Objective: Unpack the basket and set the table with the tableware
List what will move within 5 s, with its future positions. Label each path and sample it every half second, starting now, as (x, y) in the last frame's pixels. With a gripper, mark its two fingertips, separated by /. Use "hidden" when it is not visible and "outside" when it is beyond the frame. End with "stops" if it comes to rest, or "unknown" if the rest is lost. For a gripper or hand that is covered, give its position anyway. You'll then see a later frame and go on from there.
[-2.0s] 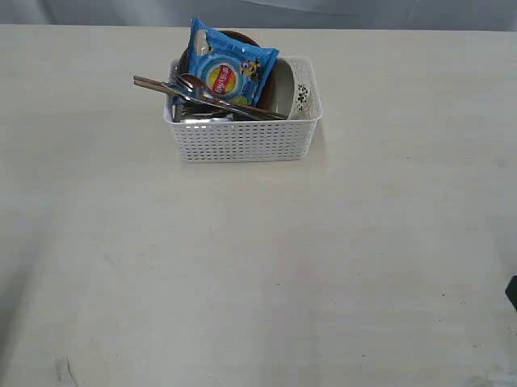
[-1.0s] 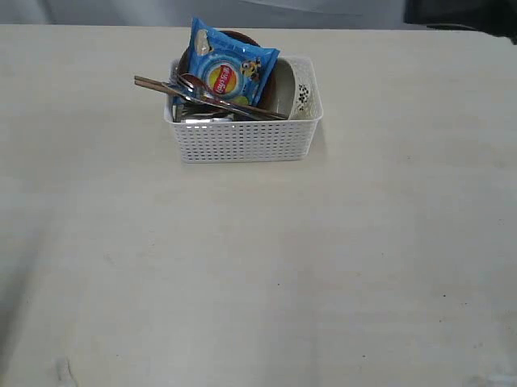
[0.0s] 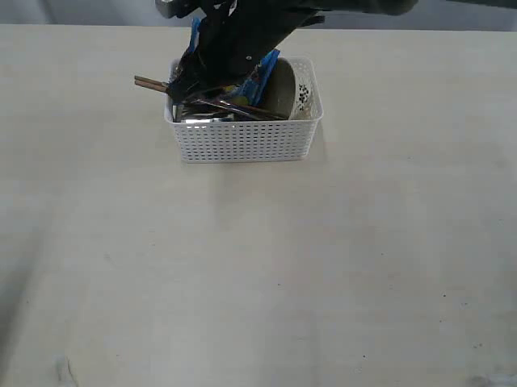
white plastic basket: (243, 113) (243, 115) (243, 123) stops
steel table knife: (218, 102) (217, 99) (216, 98) (213, 88) (219, 89) (230, 162) (241, 235) (249, 258) (256, 268) (246, 258) (243, 262)
steel fork: (222, 101) (221, 97) (222, 101) (221, 111) stops
blue chips bag: (228, 69) (230, 71) (237, 76) stops
flower-patterned ceramic bowl: (288, 92) (289, 96) (292, 108) (293, 113) stops
brown plate: (226, 73) (229, 75) (235, 81) (238, 85) stops
robot's right gripper: (186, 97)/(210, 79) (184, 101)/(206, 83) (197, 89)/(198, 88) (194, 67)/(195, 66) (186, 1)/(187, 0) (199, 9)/(200, 9) (251, 180)/(252, 180) (248, 211)/(249, 211) (251, 213)/(252, 213) (250, 207)/(250, 207) (247, 209)/(249, 210)

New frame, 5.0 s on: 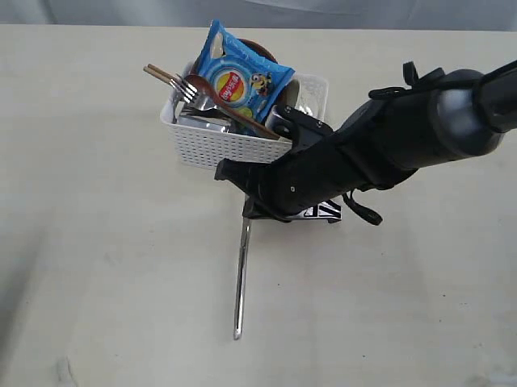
steel fork: (221, 111) (221, 111) (221, 111) (221, 111) (223, 113) (226, 119) (226, 120) (226, 120) (224, 117) (222, 109) (223, 83)
robot's right gripper: (247, 209)/(249, 210) (239, 195)/(265, 204) (185, 69)/(216, 72) (211, 117)/(235, 106) (216, 120)/(230, 112) (223, 113)/(223, 113) (192, 110)/(220, 93) (170, 115)/(200, 98) (179, 111)/(183, 108) (180, 89)/(181, 89) (177, 54)/(177, 54)

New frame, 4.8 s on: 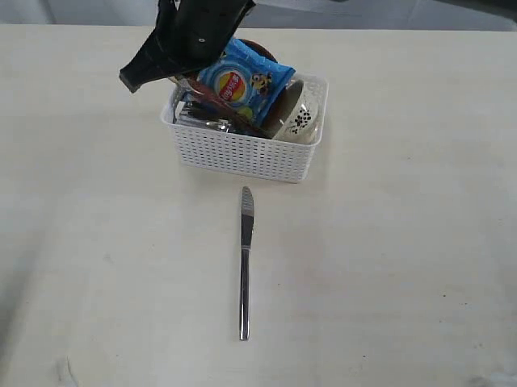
steel fork: (220, 98) (227, 60) (260, 23) (304, 121) (306, 193) (301, 250) (282, 254) (305, 253) (309, 253) (309, 253) (315, 249)
robot's right gripper: (177, 70)/(178, 69) (179, 16)/(180, 15) outside (257, 62)/(258, 61) (256, 194)/(257, 194) (272, 179)/(273, 179) (261, 184)/(262, 184) (282, 185)/(282, 185) (266, 182)/(297, 190) (301, 212)/(333, 205) (286, 244)/(314, 231)

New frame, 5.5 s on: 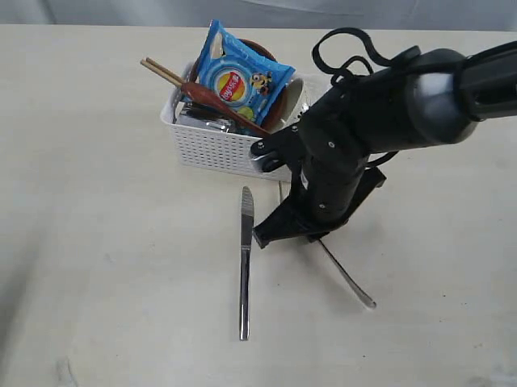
steel fork: (322, 244) (345, 232) (337, 242) (331, 247) (328, 248) (324, 250) (306, 258) (290, 255) (274, 253) stops
robot's right gripper: (312, 234)/(314, 233) (334, 199)/(336, 198) (336, 228)/(337, 227) (305, 248)/(328, 228) (286, 237)/(315, 222) (298, 247)/(324, 233) (289, 241)/(292, 241) (269, 227)/(273, 227) (268, 232)/(272, 232) (246, 229)/(281, 223) (188, 89)/(225, 82)

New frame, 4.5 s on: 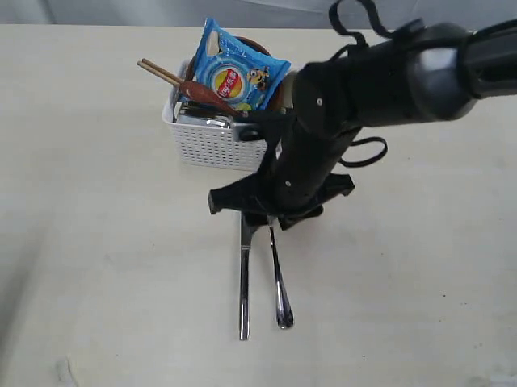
brown wooden spoon: (225, 106) (225, 106) (225, 106) (229, 109) (231, 109) (232, 108) (235, 106) (242, 58) (289, 27) (433, 59) (514, 133)
robot's right gripper: (246, 229)/(281, 223) (188, 89)/(225, 82) (191, 113)/(215, 91) (192, 110)/(206, 91) (204, 104)/(204, 104) (203, 125)/(222, 98) (215, 105)/(219, 99) (201, 45)/(206, 38) outside (418, 25)/(429, 22) outside

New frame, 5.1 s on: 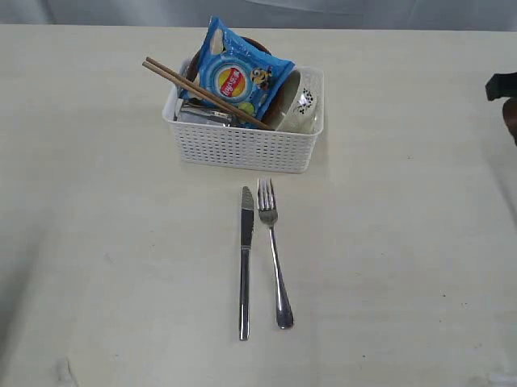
white plastic basket: (244, 119) (244, 119) (244, 119) (244, 119) (244, 119) (244, 119) (244, 119) (244, 119) (244, 119) (244, 129) (253, 128)
brown wooden spoon: (515, 149) (501, 185) (509, 187) stops
pair of wooden chopsticks: (210, 96) (210, 96) (210, 96) (210, 96) (210, 96) (210, 96) (210, 96) (210, 96) (210, 96) (219, 108) (214, 119)
blue chips bag: (239, 73) (239, 73) (239, 73) (239, 73) (239, 73) (239, 73) (239, 73) (239, 73) (239, 73) (226, 75) (223, 76)
flower-patterned ceramic bowl: (292, 102) (292, 102) (292, 102) (292, 102) (292, 102) (292, 102) (292, 102) (292, 102) (292, 102) (291, 114) (300, 91)
brown plate: (234, 81) (234, 81) (234, 81) (234, 81) (234, 81) (234, 81) (234, 81) (234, 81) (234, 81) (231, 89) (231, 93)
shiny metal cup: (206, 119) (206, 119) (206, 119) (206, 119) (206, 119) (206, 119) (206, 119) (206, 119) (206, 119) (204, 127) (210, 129)
robot's right gripper: (515, 140)/outside (482, 165)/(498, 166) (458, 109)/(494, 114) (308, 28)/(352, 27) (268, 77)/(310, 67) (257, 64)/(287, 41) (310, 101)/(346, 86) (280, 76)/(313, 61) (289, 109)/(320, 93) (308, 99)/(311, 97) (326, 55)/(329, 53)

